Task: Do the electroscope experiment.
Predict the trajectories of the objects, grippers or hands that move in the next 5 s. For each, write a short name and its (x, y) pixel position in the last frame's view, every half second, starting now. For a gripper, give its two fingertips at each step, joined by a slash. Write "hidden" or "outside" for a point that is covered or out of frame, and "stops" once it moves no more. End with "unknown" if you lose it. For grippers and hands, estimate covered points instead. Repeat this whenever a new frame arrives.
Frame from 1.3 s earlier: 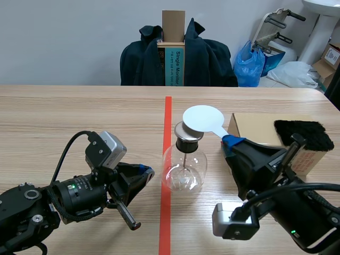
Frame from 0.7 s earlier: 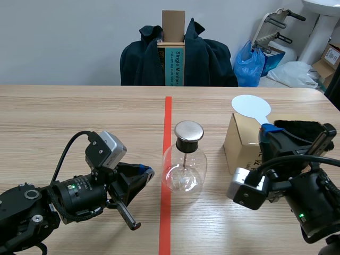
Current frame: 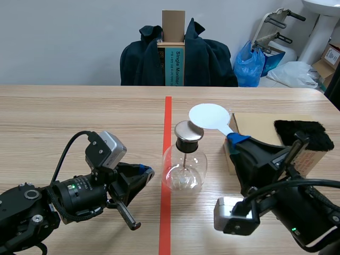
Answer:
white round plastic paddle: (215, 122) (195, 131) (202, 128) (233, 117) (245, 115) (215, 122) (197, 130) (205, 127) (249, 111) (299, 93) (278, 120)
robot's right gripper: (229, 139)/(229, 139) (214, 149)/(214, 148) (217, 147)/(218, 146) (250, 131)/(250, 130) (259, 129)/(260, 128) (229, 139)/(229, 139) (216, 147)/(216, 147) (219, 145)/(220, 144) (259, 128)/(259, 127) (323, 98)/(323, 97) (285, 134)/(286, 133)

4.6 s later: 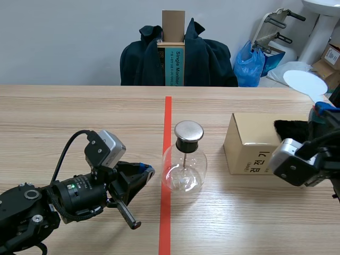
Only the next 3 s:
white round plastic paddle: (309, 89) (270, 127) (264, 135) (263, 138) stops
robot's left gripper: (151, 170)/(151, 170) (142, 169)/(142, 169) (109, 188)/(109, 188) (93, 152)/(121, 212) stops
robot's right gripper: (319, 105)/(320, 104) (278, 139)/(279, 138) (271, 148)/(271, 147) (264, 169)/(290, 132) outside (301, 99)/outside (222, 148)/(282, 111)

